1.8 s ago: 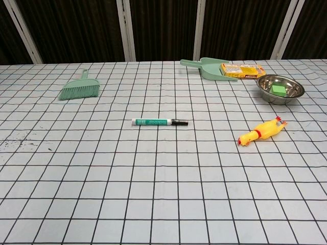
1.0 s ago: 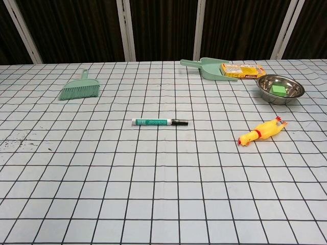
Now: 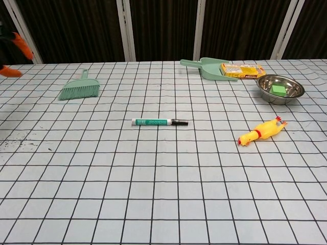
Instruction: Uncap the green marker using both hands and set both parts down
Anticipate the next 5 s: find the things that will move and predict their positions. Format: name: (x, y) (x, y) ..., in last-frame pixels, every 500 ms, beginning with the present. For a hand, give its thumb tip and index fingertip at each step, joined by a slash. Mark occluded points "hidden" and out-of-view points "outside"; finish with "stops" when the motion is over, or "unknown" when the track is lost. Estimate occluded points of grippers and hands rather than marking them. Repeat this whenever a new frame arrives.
green and white marker: (154, 122) (154, 122) (154, 122) (154, 122) (154, 122) (154, 122) (154, 122) (156, 116) (162, 103) (165, 85) (167, 77)
black marker cap: (180, 122) (180, 122) (180, 122) (180, 122) (180, 122) (180, 123) (180, 122) (183, 116) (191, 101) (197, 83) (201, 74)
left robot hand: (20, 75)/(32, 58) (91, 97)/(98, 83) (129, 115)/(133, 101) (140, 124)/(142, 111) (146, 127)/(148, 115) (151, 128)/(152, 118) (152, 128)/(153, 119) (155, 122)/(155, 113) (160, 109)/(161, 99) (163, 90)/(163, 80) (166, 83)/(165, 73)

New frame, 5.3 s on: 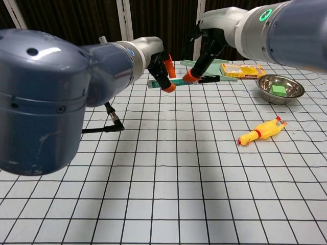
green and white marker: (175, 82) (181, 84) (178, 85) (179, 86) (179, 88) (178, 90) (175, 93) (163, 97) (152, 116) (152, 127) (151, 128)
black marker cap: (209, 79) (214, 82) (212, 83) (212, 84) (212, 85) (211, 86) (214, 89) (218, 97) (213, 119) (209, 129) (209, 129)
left robot hand: (174, 88)/(173, 78) (179, 90)/(178, 80) (177, 90)/(176, 80) (178, 92)/(176, 82) (178, 93)/(176, 84) (177, 95)/(176, 86) (174, 98)/(173, 89) (161, 102)/(160, 93) (145, 105)/(147, 93) outside outside
right robot hand: (184, 79)/(182, 58) (194, 82)/(193, 72) (205, 86)/(204, 78) (213, 88)/(213, 81) (213, 90)/(214, 82) (212, 91)/(214, 83) (216, 94)/(218, 86) (220, 102)/(223, 94) (225, 115)/(223, 89) outside outside

